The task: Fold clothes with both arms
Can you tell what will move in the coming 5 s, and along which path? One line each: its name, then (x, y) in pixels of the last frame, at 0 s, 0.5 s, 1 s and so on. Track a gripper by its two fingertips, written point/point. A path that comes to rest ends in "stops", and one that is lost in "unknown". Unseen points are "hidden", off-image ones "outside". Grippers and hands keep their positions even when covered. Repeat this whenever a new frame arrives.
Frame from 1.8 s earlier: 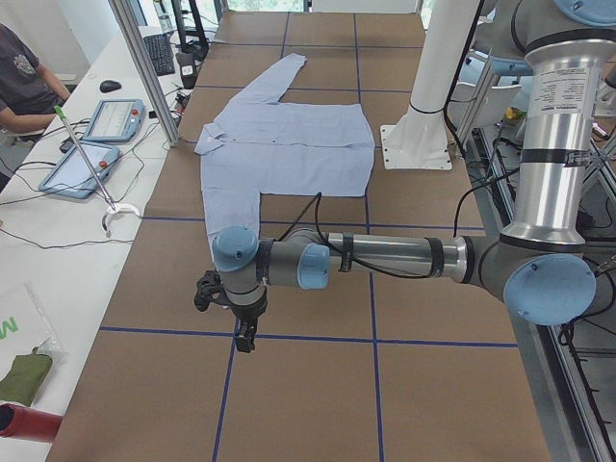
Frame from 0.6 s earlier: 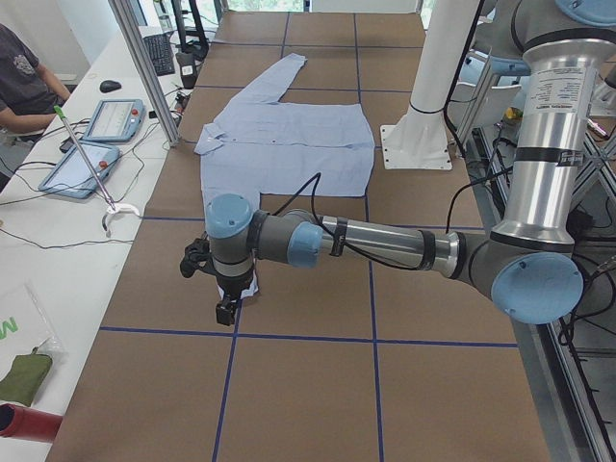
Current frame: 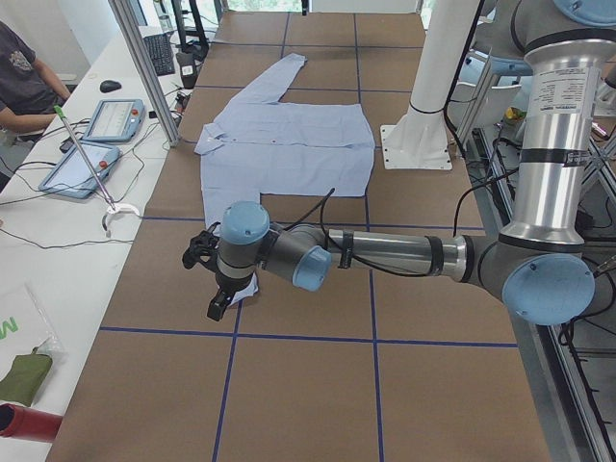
robot's right gripper: (306, 15)/(306, 9) (304, 33)/(305, 25) (305, 45)/(304, 38) (305, 55)/(303, 48) (305, 58)/(304, 52) (306, 59)/(305, 53) stops

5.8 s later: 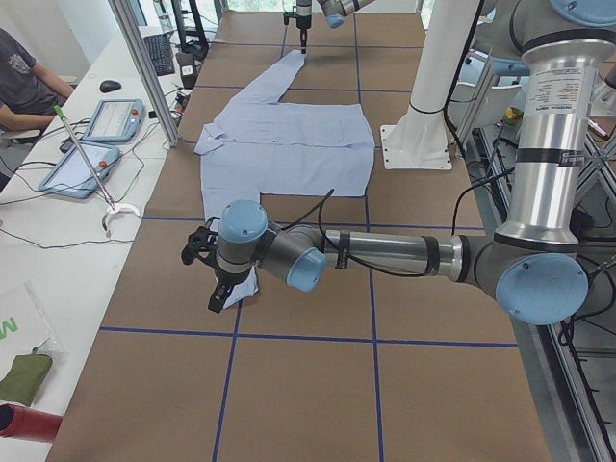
robot's right gripper: (305, 54)/(305, 53) (305, 44)/(305, 44) (290, 43)/(290, 43) (271, 49)/(271, 49) (256, 55)/(256, 55) (250, 71)/(250, 71) (251, 89)/(251, 89) (258, 104)/(258, 104) (265, 110)/(265, 110) (270, 116)/(270, 116) (263, 130)/(263, 130)

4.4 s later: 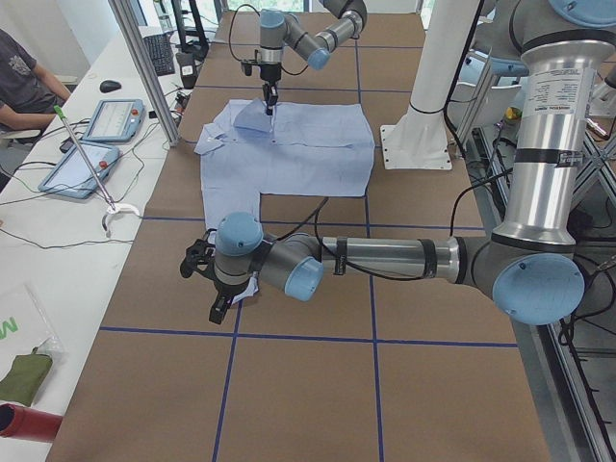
robot's left gripper: (220, 316)/(236, 286) (219, 316)/(235, 286) (220, 318)/(236, 287) (221, 320)/(235, 289) (224, 314)/(233, 283) (238, 300)/(240, 271) (248, 296)/(246, 268) (243, 300)/(241, 277) (242, 301)/(241, 283) (242, 302)/(240, 287) (241, 299)/(239, 289)
robot's right gripper: (270, 115)/(270, 115) (264, 126)/(264, 126) (263, 143)/(262, 141) (267, 146)/(263, 138) (270, 129)/(269, 117) (277, 99)/(275, 85) (281, 76)/(278, 64) stops

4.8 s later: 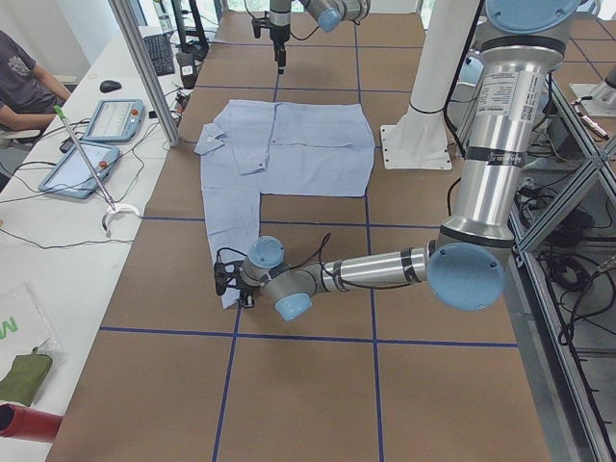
light blue shirt: (274, 167) (274, 167) (274, 166) (275, 165) (276, 163) (278, 159) (280, 155) (282, 151) (285, 147) stops
robot's left gripper: (241, 301)/(240, 288) (240, 297)/(239, 290) (240, 295)/(239, 290) (239, 291)/(239, 290) (236, 269)/(236, 269) (225, 209)/(225, 209) (229, 148)/(228, 148) (237, 102)/(237, 101) (243, 87)/(243, 87) (252, 92)/(252, 91) (265, 99)/(265, 98)
robot's right gripper: (281, 74)/(278, 62) (281, 74)/(278, 63) (282, 75)/(279, 63) (282, 75)/(279, 63) (285, 71)/(282, 59) (290, 60)/(288, 48) (296, 45)/(293, 34) (301, 32)/(298, 23) stops

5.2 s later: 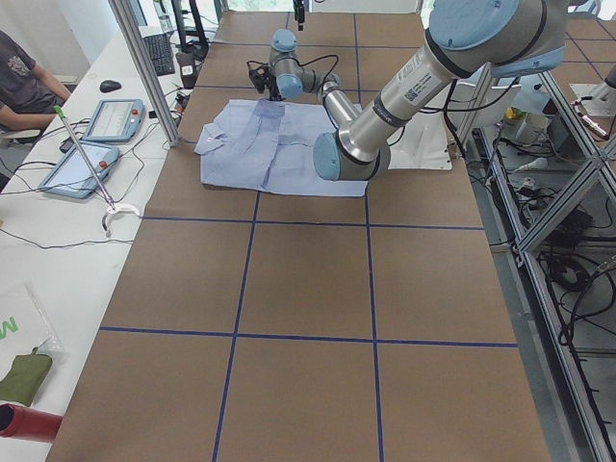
robot's left gripper: (272, 101)/(272, 100) (279, 106)/(279, 105) (286, 105)/(281, 92) (292, 120)/(287, 100) (297, 126)/(295, 105) (302, 122)/(300, 101) stops
robot's right gripper: (302, 31)/(299, 21) (302, 31)/(299, 22) (303, 31)/(300, 22) (301, 35)/(300, 27) (311, 58)/(310, 50) (331, 81)/(331, 74) (353, 101)/(353, 92) (358, 107)/(357, 97) (358, 110)/(358, 100) (360, 111)/(359, 105) (360, 110)/(360, 106)

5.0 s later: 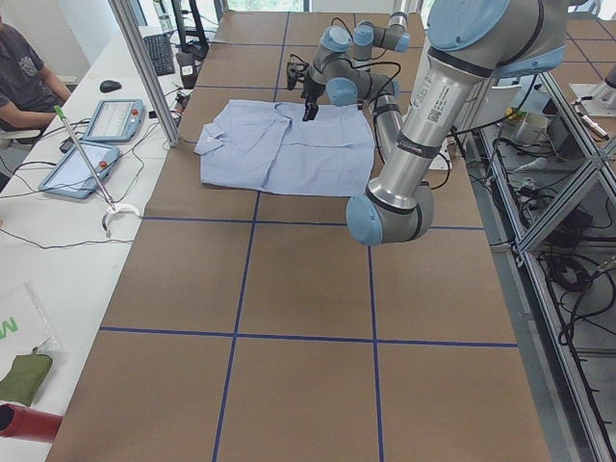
robot's left gripper: (304, 121)/(303, 100) (304, 121)/(303, 100) (308, 138)/(306, 118) (329, 174)/(326, 155) (345, 198)/(340, 179) (353, 201)/(348, 184) (356, 199)/(352, 185) (357, 199)/(353, 187) (357, 199)/(354, 190) stops

